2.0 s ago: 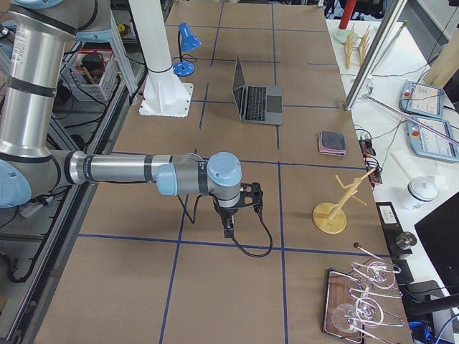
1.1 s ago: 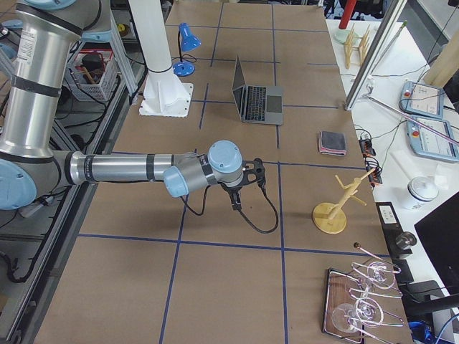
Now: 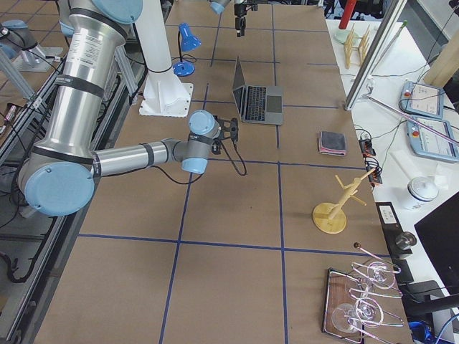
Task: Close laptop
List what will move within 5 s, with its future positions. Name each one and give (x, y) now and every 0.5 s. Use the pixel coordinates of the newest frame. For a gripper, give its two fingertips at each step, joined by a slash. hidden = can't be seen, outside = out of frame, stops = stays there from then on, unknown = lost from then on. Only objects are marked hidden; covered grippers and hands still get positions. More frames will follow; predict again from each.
robot's left gripper: (243, 37)/(239, 39) (233, 59)/(230, 59) (224, 70)/(222, 68) (225, 70)/(225, 70) (228, 70)/(228, 70) (235, 68)/(235, 68) (243, 66)/(243, 66) (249, 67)/(249, 67) (256, 69)/(256, 69) (261, 74)/(261, 74) (266, 84)/(266, 84)
robot's right gripper: (220, 129)/(221, 149) (211, 113)/(211, 131) (209, 98)/(209, 112) (214, 91)/(214, 91) (219, 89)/(219, 89) (228, 88)/(228, 88) (235, 90)/(235, 90) (243, 90)/(243, 90) (250, 95)/(250, 95) (259, 98)/(259, 98) (267, 112)/(267, 112)

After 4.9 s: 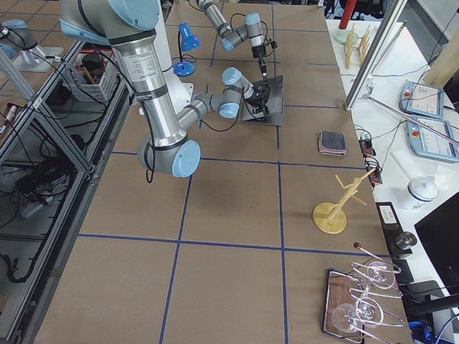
robot's left gripper: (265, 81)/(265, 81) (269, 86)/(269, 86) (270, 72)/(271, 74) (266, 57)/(267, 59) (267, 39)/(264, 43) (269, 10)/(265, 15) outside/(255, 2) outside/(250, 2) outside/(248, 2) stops
robot's right gripper: (266, 109)/(266, 109) (268, 116)/(268, 116) (268, 109)/(264, 120) (262, 115)/(260, 129) (261, 136)/(263, 151) (259, 165)/(264, 183) (241, 204)/(246, 227) (231, 217)/(234, 241) stops

